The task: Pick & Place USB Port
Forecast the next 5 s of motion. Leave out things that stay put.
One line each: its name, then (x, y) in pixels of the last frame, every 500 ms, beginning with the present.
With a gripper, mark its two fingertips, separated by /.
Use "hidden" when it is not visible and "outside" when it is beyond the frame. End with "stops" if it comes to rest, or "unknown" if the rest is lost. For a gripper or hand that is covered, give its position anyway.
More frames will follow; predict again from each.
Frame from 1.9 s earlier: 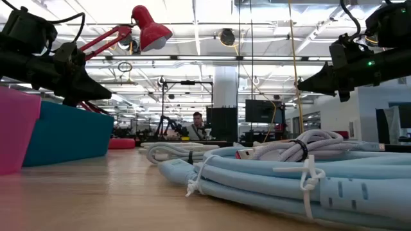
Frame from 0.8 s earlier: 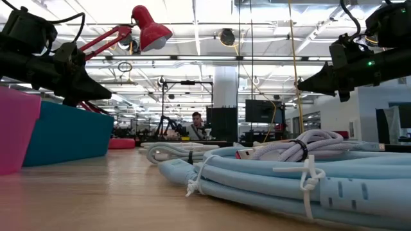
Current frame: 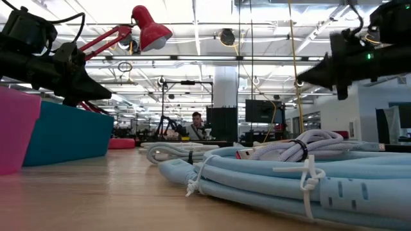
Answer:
red coiled cable: (326, 137) (326, 137) (326, 137) (326, 137) (326, 137) (326, 137) (326, 137) (326, 137) (326, 137) hidden (247, 98)
robot's left gripper: (112, 97)/(112, 96) (112, 97)/(113, 95) (116, 86)/(116, 85) (102, 10)/(101, 8) outside (172, 1)/outside outside outside outside outside outside
robot's right gripper: (295, 86)/(296, 86) (297, 11)/(297, 12) outside outside outside outside (286, 0)/(286, 2) (339, 72)/(334, 78) (325, 125)/(311, 125) (330, 151)/(319, 148) (305, 145)/(304, 145)

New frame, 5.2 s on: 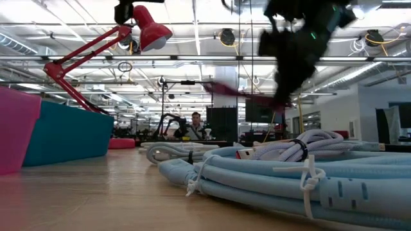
robot's left gripper: (163, 4)/(163, 2) (169, 13)/(170, 11) (184, 1)/outside outside outside outside outside outside outside outside outside
robot's right gripper: (265, 101)/(265, 101) (214, 13)/(215, 13) outside outside outside outside outside outside outside outside outside

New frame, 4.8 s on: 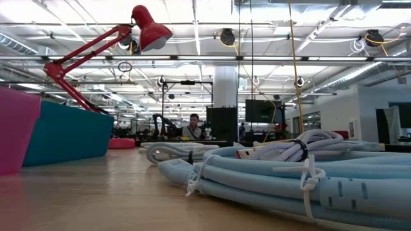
light blue coiled cable: (350, 147) (350, 147) (350, 147) (350, 147) (350, 147) (350, 147) (350, 147) (350, 147) (350, 147) (362, 147) (291, 35)
robot's right gripper: outside outside outside outside outside (298, 43)/(301, 44) (321, 112)/(327, 110) (324, 137)/(330, 131) (344, 158)/(353, 152) (351, 156)/(352, 156) (267, 16)/(267, 18)

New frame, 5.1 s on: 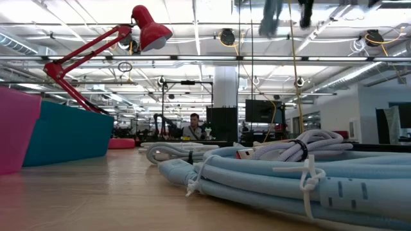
light blue coiled cable: (272, 6) hidden hidden hidden hidden hidden hidden (114, 27) (107, 42) (111, 28) hidden
robot's left gripper: outside (161, 5)/outside outside outside outside outside outside (61, 22)/(65, 19) (90, 51)/(92, 48) (91, 43)/(94, 40) outside

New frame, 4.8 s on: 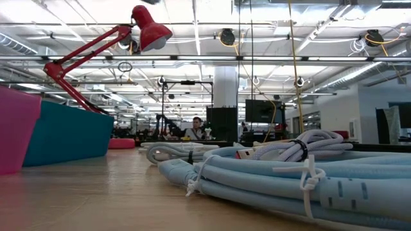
light blue coiled cable: hidden (27, 37) (36, 49) (48, 60) (49, 73) (46, 92) (44, 104) hidden hidden hidden hidden
robot's left gripper: outside (8, 22)/(12, 21) (16, 41)/(21, 41) (40, 50)/(44, 49) (41, 60)/(46, 60) (31, 89)/(36, 89) (6, 90)/(36, 91) (22, 57)/(51, 58) outside outside outside
robot's right gripper: outside outside outside outside outside outside outside outside outside outside (289, 64)/(291, 73)

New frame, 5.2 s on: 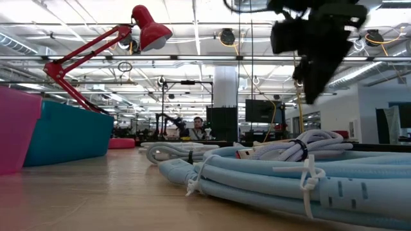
beige coiled cable: (280, 144) (280, 144) (280, 144) (280, 144) (281, 144) (277, 110) (277, 57) (268, 47) (247, 47) (227, 47) (189, 42)
robot's left gripper: outside outside outside outside outside outside (165, 51)/(172, 37) (209, 41)/(217, 15) (221, 45)/(234, 13) (233, 27)/(235, 23) (174, 26)/(177, 22)
robot's right gripper: (319, 96)/(312, 105) (296, 111)/(289, 110) (292, 116)/(286, 116) (296, 141)/(289, 141) (305, 161)/(299, 160) (278, 105)/(278, 105) (273, 48)/(273, 49) (263, 26)/(263, 28) (249, 19)/(249, 22) (246, 20)/(245, 25) outside

